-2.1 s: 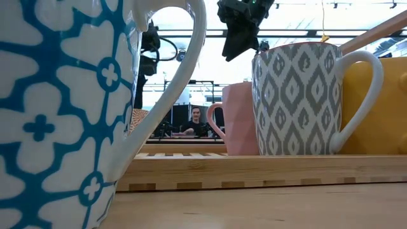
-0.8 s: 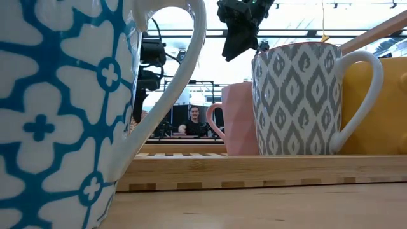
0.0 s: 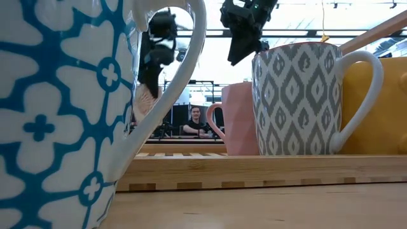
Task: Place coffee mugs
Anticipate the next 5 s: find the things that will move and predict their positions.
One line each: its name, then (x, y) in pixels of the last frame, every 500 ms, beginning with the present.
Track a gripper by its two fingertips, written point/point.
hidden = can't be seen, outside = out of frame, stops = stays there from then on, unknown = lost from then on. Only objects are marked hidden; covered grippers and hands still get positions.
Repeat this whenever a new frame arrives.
red leaf-patterned mug: (146, 104) (162, 83) (162, 76) (163, 75) (173, 96) (182, 111) (186, 116) (187, 116) (188, 116) stops
robot's left gripper: (156, 99)/(157, 98) (173, 72)/(174, 71) (171, 56)/(172, 55) (175, 54)/(176, 53) (191, 74)/(192, 73) (201, 97)/(202, 96) (203, 99)/(204, 98) (203, 100)/(205, 98) (206, 99)/(208, 97) (207, 98)/(212, 94) (205, 100)/(215, 91)
robot's right gripper: (229, 61)/(232, 65) (237, 69)/(240, 72) stops

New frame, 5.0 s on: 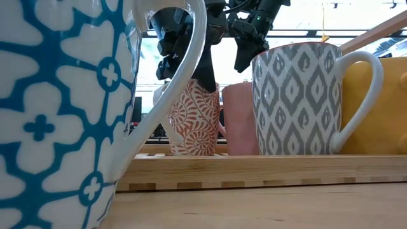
robot's left gripper: (205, 100)/(215, 91) (206, 98)/(215, 88) (208, 70)/(217, 55) (206, 16)/outside outside outside outside outside (148, 19)/outside (135, 72)/(110, 45) (131, 66)/(119, 52)

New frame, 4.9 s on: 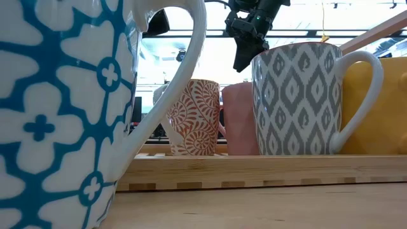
blue floral-patterned mug: (64, 105) (79, 102) (94, 56) (109, 9) (141, 4) (166, 5) (151, 21) (135, 49) (132, 86) (133, 112) (133, 114)
robot's left gripper: (132, 68)/(116, 50) (129, 59)/(127, 56) (133, 27)/(131, 23) outside outside outside (159, 12)/(159, 10) (132, 47)/(132, 47) (137, 80)/(138, 80) (133, 103)/(134, 102) (135, 105)/(136, 105)
robot's right gripper: (235, 68)/(238, 71) (235, 68)/(238, 71) (235, 68)/(238, 71) (237, 71)/(240, 73) (243, 76)/(246, 78) stops

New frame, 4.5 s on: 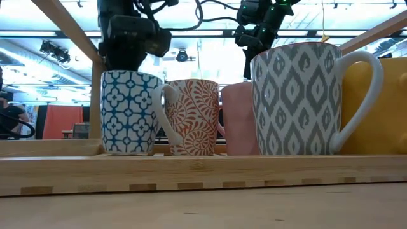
robot's left gripper: (133, 103)/(134, 102) (135, 105)/(136, 105) (135, 105)/(137, 105) (134, 106)/(139, 104) (134, 107)/(139, 103) (150, 79)/(156, 73) (138, 18)/(135, 5) outside outside outside outside
robot's right gripper: (245, 77)/(248, 78) (245, 77)/(248, 78) (245, 77)/(248, 78) (245, 77)/(248, 79) (245, 77)/(248, 79) (244, 76)/(247, 78) (236, 68)/(239, 71) (227, 52)/(230, 57) (225, 28)/(226, 37) (222, 21)/(223, 31) (222, 21)/(223, 31)

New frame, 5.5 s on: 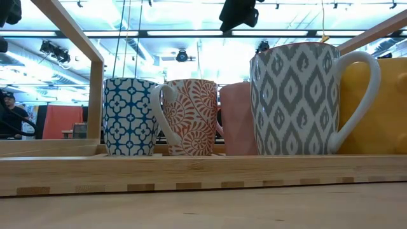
green faceted mug: hidden hidden hidden hidden hidden hidden hidden hidden (121, 43) (101, 67) (81, 91)
robot's left gripper: outside outside outside outside outside outside outside outside (140, 54)/(139, 53) (125, 82)/(124, 81) (118, 97)/(116, 96)
robot's right gripper: (222, 22)/(223, 31) (222, 22)/(223, 31) (222, 22)/(223, 31) (230, 25)/(230, 35) (239, 15)/(238, 25) outside/(245, 4) outside stops

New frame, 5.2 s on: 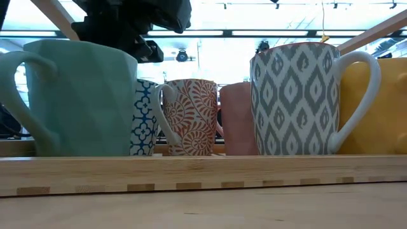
robot's left gripper: (118, 97)/(116, 96) (120, 98)/(116, 96) (126, 99)/(114, 93) (129, 100)/(113, 92) (129, 99)/(114, 92) (131, 88)/(118, 79) (150, 46)/(138, 30) outside outside outside (112, 1)/outside
robot's right gripper: outside outside outside outside/(294, 3) outside outside/(403, 15) outside outside outside outside outside

